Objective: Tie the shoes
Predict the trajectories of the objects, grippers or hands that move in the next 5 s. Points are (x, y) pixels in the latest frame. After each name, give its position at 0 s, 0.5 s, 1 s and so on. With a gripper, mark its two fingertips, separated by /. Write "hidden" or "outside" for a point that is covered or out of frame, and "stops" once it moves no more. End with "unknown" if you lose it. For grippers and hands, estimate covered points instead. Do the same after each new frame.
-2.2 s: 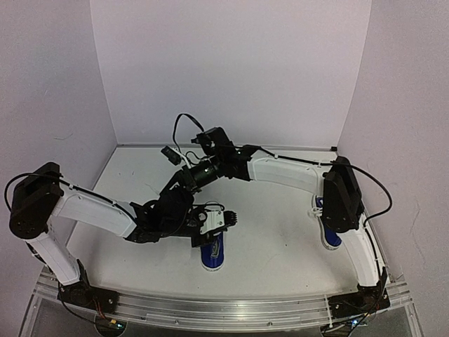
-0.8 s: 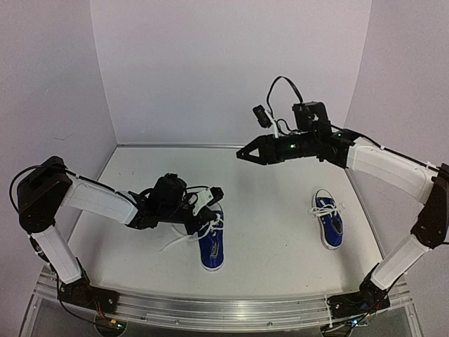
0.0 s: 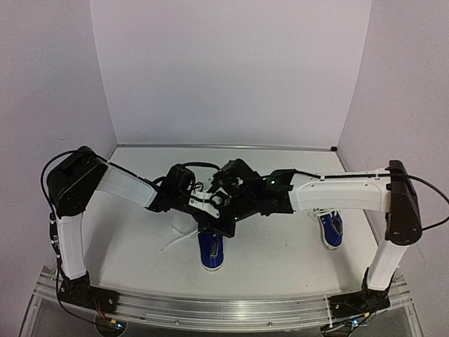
white shoelace: (193, 230) (192, 230) (192, 230) (192, 230) (192, 230) (192, 231) (193, 233) (195, 234) (201, 234) (205, 234) (208, 234)
left gripper: (211, 216)/(211, 219) (209, 214)/(209, 217) (211, 214)/(211, 217) (212, 214)/(212, 217) (213, 214)/(213, 217) (214, 214)/(214, 217) (214, 214)/(214, 217) (212, 214)/(212, 216) (212, 212)/(212, 215) (209, 215)/(209, 217) (202, 219)/(202, 222)
right gripper: (198, 225)/(199, 230) (185, 234)/(185, 241) (180, 237)/(181, 245) (179, 239)/(180, 247) (178, 240)/(179, 247) (179, 242)/(179, 248) (180, 245)/(181, 248) (193, 242)/(193, 244) (209, 237)/(209, 239) (225, 236)/(225, 239) (238, 236)/(239, 239)

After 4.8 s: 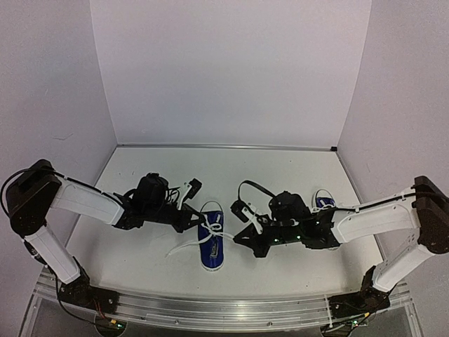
left gripper: (205, 218)/(205, 221) (198, 220)/(198, 223) (192, 216)/(191, 219) (192, 228)/(192, 231) stops
right gripper: (233, 238)/(234, 241) (243, 233)/(244, 236) (248, 239)/(249, 241) (249, 241)/(250, 244) (242, 222)/(243, 225) (221, 214)/(222, 218) (208, 224)/(210, 228) (207, 221)/(210, 225) (215, 219)/(218, 224) (211, 212)/(214, 217) (208, 217)/(211, 221)

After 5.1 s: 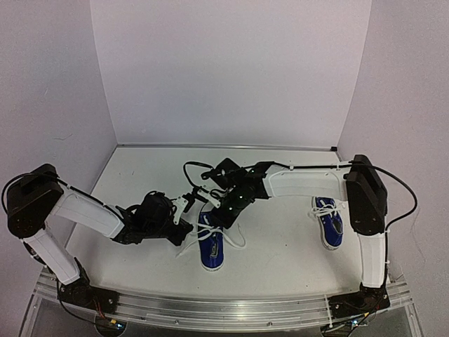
white shoelace: (213, 234) (213, 234) (213, 234) (213, 234) (213, 234) (213, 234) (214, 234) (215, 234) (215, 238) (217, 243) (219, 243)
left gripper: (194, 226)/(193, 229) (194, 228)/(193, 231) (195, 226)/(194, 228) (196, 224)/(195, 227) (196, 225)/(196, 227) (196, 225)/(196, 227) (196, 225)/(196, 228) (197, 227)/(196, 230) (202, 228)/(201, 230) (205, 227)/(204, 230) (200, 228)/(199, 231)
right gripper: (208, 219)/(210, 223) (211, 221)/(214, 225) (213, 221)/(216, 225) (215, 214)/(217, 219) (214, 218)/(217, 223) (216, 221)/(218, 225) (223, 220)/(225, 223) (224, 226)/(226, 228) (218, 226)/(220, 229) (216, 226)/(219, 230) (221, 230)/(223, 234)

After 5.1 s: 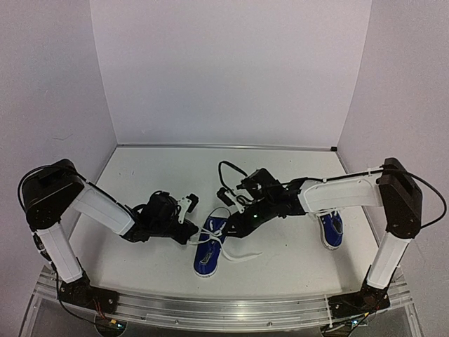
left gripper: (199, 228)/(198, 231) (199, 228)/(198, 231) (199, 228)/(198, 231) (199, 228)/(198, 231) (199, 229)/(198, 231) (199, 229)/(198, 232) (198, 230)/(198, 233) (192, 221)/(192, 225) (189, 220)/(192, 229) (202, 230)/(204, 240) (213, 233)/(213, 240)
right gripper: (222, 231)/(224, 235) (216, 222)/(218, 226) (214, 227)/(217, 231) (212, 229)/(215, 233) (215, 228)/(217, 232) (221, 229)/(223, 232) (226, 227)/(227, 230) (224, 223)/(225, 226) stops

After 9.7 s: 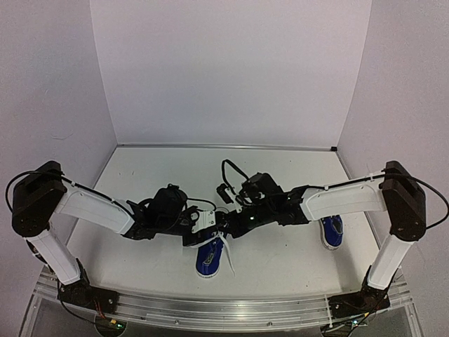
left gripper: (219, 230)/(219, 234) (213, 230)/(213, 234) (210, 230)/(210, 235) (211, 234)/(211, 239) (213, 235)/(213, 239) (214, 232)/(214, 236) (218, 230)/(218, 234) stops
right gripper: (222, 225)/(223, 228) (222, 225)/(223, 228) (222, 225)/(223, 228) (222, 226)/(223, 229) (222, 226)/(223, 229) (222, 226)/(223, 229) (222, 225)/(224, 228) (221, 225)/(222, 227) (228, 216)/(229, 220) (225, 224)/(227, 227) (223, 227)/(225, 231)

